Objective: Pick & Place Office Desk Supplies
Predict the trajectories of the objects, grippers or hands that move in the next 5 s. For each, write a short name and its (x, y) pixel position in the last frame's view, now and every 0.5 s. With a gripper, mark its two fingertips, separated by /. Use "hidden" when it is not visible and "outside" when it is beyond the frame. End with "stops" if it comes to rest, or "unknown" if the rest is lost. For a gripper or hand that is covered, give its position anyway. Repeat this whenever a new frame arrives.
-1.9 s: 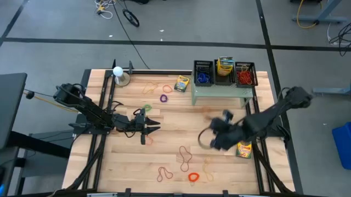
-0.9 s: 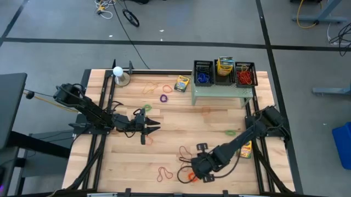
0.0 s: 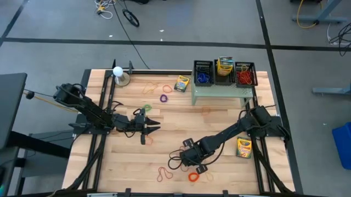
dark red rubber band: (185, 159) (185, 158) (192, 123) hidden hidden hidden (246, 75) stops
robot's left gripper: (160, 124)/(160, 127) (160, 124)/(160, 127) (160, 124)/(160, 127) (160, 124)/(160, 127) (160, 124)/(160, 127) (160, 124)/(160, 127) (160, 124)/(160, 127) (160, 124)/(160, 127) (160, 123)/(160, 126) (161, 108)/(162, 110) (149, 104)/(151, 106)
robot's right gripper: (191, 161)/(190, 159) (189, 154)/(189, 154) (197, 129)/(197, 129) (224, 81)/(224, 81) (252, 64)/(252, 64) (250, 69)/(254, 68) (238, 74)/(242, 72) (207, 101)/(207, 101) (203, 107)/(203, 107) stops

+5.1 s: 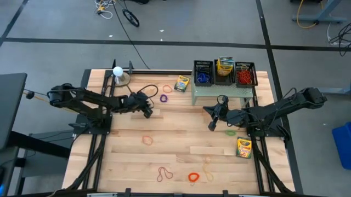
green hair tie: hidden hidden hidden (166, 105) (178, 114) (178, 113) (179, 114) (179, 114) (179, 112) (181, 101) (189, 87)
robot's left gripper: (149, 103)/(151, 105) (146, 104)/(148, 107) (147, 106)/(148, 107) (165, 102)/(165, 102) (178, 110)/(178, 110) (179, 111)/(180, 111) (178, 109)/(178, 110) (178, 111)/(179, 112) (176, 111)/(178, 118) (169, 116)/(169, 124) (165, 115)/(164, 122)
robot's right gripper: (203, 108)/(203, 107) (203, 108)/(203, 107) (203, 108)/(203, 107) (193, 111)/(194, 110) (181, 114)/(183, 110) (181, 113)/(182, 111) (181, 113)/(183, 109) (181, 114)/(181, 112) (181, 116)/(181, 116) (181, 101)/(181, 100) (188, 85)/(188, 85)

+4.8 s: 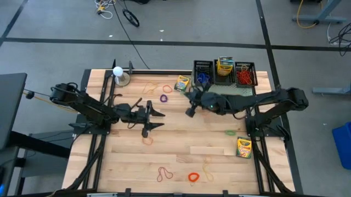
green hair tie: (184, 93) (196, 77) hidden hidden hidden (208, 74) stops
robot's right gripper: (184, 94)/(185, 93) (198, 77)/(199, 77) (208, 70)/(208, 69) (206, 70)/(210, 67) (208, 96)/(208, 96) (211, 150)/(211, 150) (210, 170)/(209, 166) (206, 168)/(204, 164) (206, 169)/(204, 164) (204, 165)/(204, 165) (207, 152)/(206, 152)

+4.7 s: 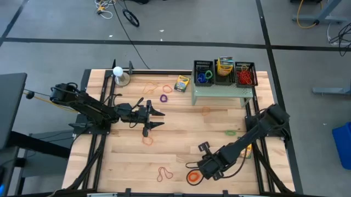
yellow rubber band: hidden hidden hidden (236, 74) hidden hidden hidden hidden (245, 77) stops
robot's right gripper: (204, 162)/(204, 162) (210, 139)/(210, 139) (224, 91)/(224, 91) (251, 61)/(251, 61) (256, 60)/(256, 60) (250, 66)/(251, 65) (245, 66)/(251, 64) (233, 80)/(234, 80) (209, 121)/(209, 120) (201, 138)/(201, 138) (201, 138)/(201, 138)

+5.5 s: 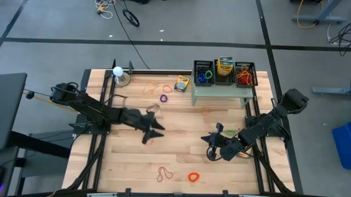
thin orange rubber band: (148, 140) (148, 140) hidden hidden hidden (176, 140) (177, 140) (179, 140) (183, 140) (197, 135) (222, 93)
robot's left gripper: (165, 129)/(164, 135) (151, 129)/(153, 136) (149, 134)/(150, 140) (158, 138)/(158, 138) (173, 138)/(173, 138) (177, 139)/(177, 139) (178, 138)/(178, 138) (176, 133)/(176, 138) (176, 128)/(176, 133) (162, 128)/(161, 133) (162, 110)/(164, 115)
robot's right gripper: (201, 138)/(201, 138) (201, 138)/(201, 138) (201, 138)/(201, 138) (201, 138)/(201, 138) (191, 143)/(192, 139) (180, 140)/(181, 135) (177, 141)/(178, 138) (179, 141)/(179, 140) (182, 139)/(182, 139) (195, 135)/(195, 135) (221, 92)/(221, 92)

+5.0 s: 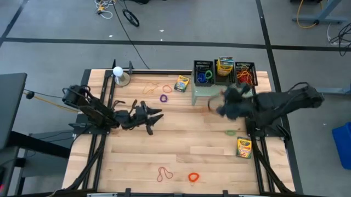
thin orange rubber band: (222, 93) hidden hidden hidden hidden hidden (245, 72) stops
thick orange hair tie: (194, 177) (194, 177) (194, 177) (194, 177) (194, 177) (194, 177) (194, 177) (194, 177) (194, 177) (194, 174) (194, 167)
robot's left gripper: (162, 110)/(164, 115) (164, 110)/(164, 112) (164, 112)/(165, 114) (164, 112)/(165, 114) (164, 113)/(165, 115) (164, 114)/(165, 116) (165, 119)/(165, 121) (165, 121)/(165, 123) stops
robot's right gripper: (221, 92)/(221, 92) (246, 71)/(246, 71) (246, 72)/(251, 71) (243, 67)/(254, 66) (246, 65)/(257, 66) (243, 77)/(253, 75) (233, 99)/(233, 99) (208, 148)/(208, 147) (196, 172)/(196, 170) (195, 176)/(194, 171) (193, 167)/(193, 166)

